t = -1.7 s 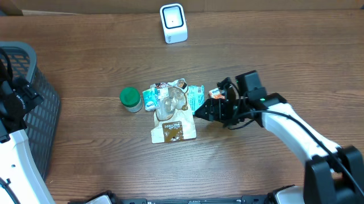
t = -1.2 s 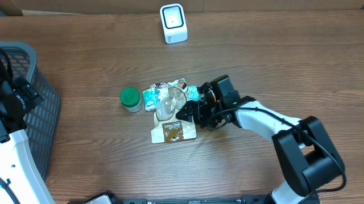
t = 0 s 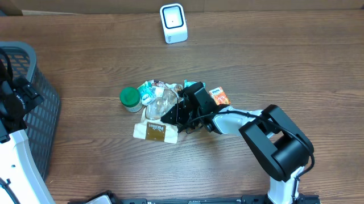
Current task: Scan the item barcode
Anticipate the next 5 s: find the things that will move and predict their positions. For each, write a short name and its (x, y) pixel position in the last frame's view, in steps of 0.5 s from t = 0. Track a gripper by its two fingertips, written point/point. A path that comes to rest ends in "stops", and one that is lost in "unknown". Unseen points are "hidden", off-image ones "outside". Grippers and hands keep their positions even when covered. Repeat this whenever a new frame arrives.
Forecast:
beige and brown snack pouch: (159, 112) (173, 109) (185, 97) (189, 78) (190, 55) (187, 27) (188, 12) (189, 14) (188, 18) (188, 18) hidden
robot's right gripper: (163, 122)/(167, 123) (180, 124)/(184, 124) (193, 108)/(195, 107) (198, 110)/(199, 109) (200, 89)/(203, 89) (184, 21)/(188, 19) (205, 9)/(207, 7) (201, 19)/(202, 16) (201, 19)/(202, 16) (206, 10)/(208, 7) (261, 32)/(266, 32)

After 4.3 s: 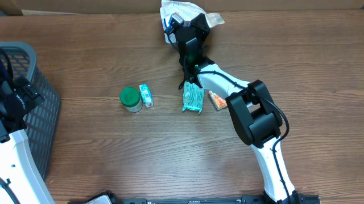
beige and brown snack pouch: (188, 18) hidden (307, 57) (299, 88) (298, 96) stops
robot's right gripper: (202, 18)/(203, 16) (227, 12)/(232, 10) (300, 60)/(302, 62) (301, 87)/(309, 104) (292, 79)/(305, 96) (228, 71)/(233, 73) (208, 83)/(210, 83) (214, 95)/(215, 96) (228, 112)/(231, 111) (229, 89)/(233, 90) (231, 86)/(236, 88)

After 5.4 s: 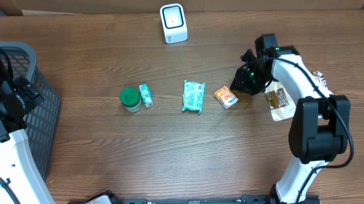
small orange tissue pack: (226, 97) (226, 99) (222, 95) (215, 83) (214, 72) hidden hidden hidden (175, 15) (173, 15) (155, 27)
robot's right gripper: (232, 90)/(239, 91) (231, 102)/(236, 103) (229, 105)/(229, 105) (219, 80)/(220, 80) (219, 75)/(219, 75) (214, 78)/(214, 78) (197, 33)/(198, 33) outside (179, 15)/(179, 15) (177, 17)/(177, 17) (168, 34)/(168, 34)

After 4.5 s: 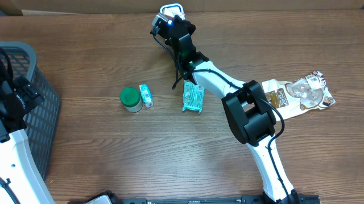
small orange tissue pack: (173, 15) (155, 27) (210, 66) (266, 105) hidden hidden (265, 106) stops
teal wipes packet: (193, 96) (193, 96) (193, 96) (193, 96) (193, 96) (197, 95) (205, 91) (205, 91) (199, 91) (189, 91) (198, 82)
robot's right gripper: (177, 17)/(177, 17) (168, 34)/(168, 34) (240, 69)/(240, 69) (264, 96)/(275, 103) (220, 88)/(225, 91) (175, 100)/(175, 100) (208, 106)/(209, 106) (215, 82)/(228, 89) (198, 88)/(207, 93) (195, 94)/(196, 95) (208, 71)/(209, 71)

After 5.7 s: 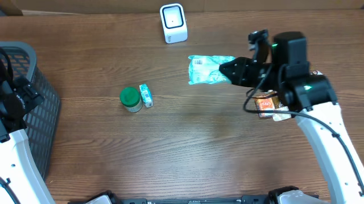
teal wipes packet: (212, 70) (196, 45) (181, 21) (176, 12) (177, 13) (179, 33) (210, 73) (264, 92) (277, 98) (275, 102) (275, 102)
robot's right gripper: (220, 69)/(221, 69) (206, 8)/(207, 8) (183, 1)/(183, 0) (174, 10)/(175, 9) (178, 9)/(178, 8) (180, 20)/(181, 20) (223, 76)/(224, 76) (283, 90)/(284, 91) (283, 91)/(297, 103) (218, 85)/(233, 88) (150, 99)/(164, 97)

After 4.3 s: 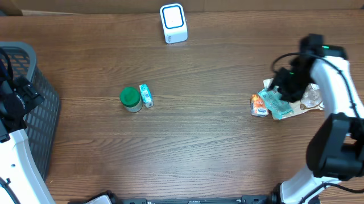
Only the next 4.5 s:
small teal tissue pack: (146, 95) (146, 95) (146, 95) (146, 96) (151, 96) (159, 96) hidden (183, 103) stops
robot's right gripper: (263, 90)/(275, 97) (165, 90)/(181, 88) (147, 100)/(159, 98) (148, 99)/(154, 99) (150, 102)/(150, 102) (181, 95)/(181, 95) (172, 114)/(187, 108) (193, 103)/(199, 103) (185, 109)/(192, 109) (184, 111)/(184, 111)

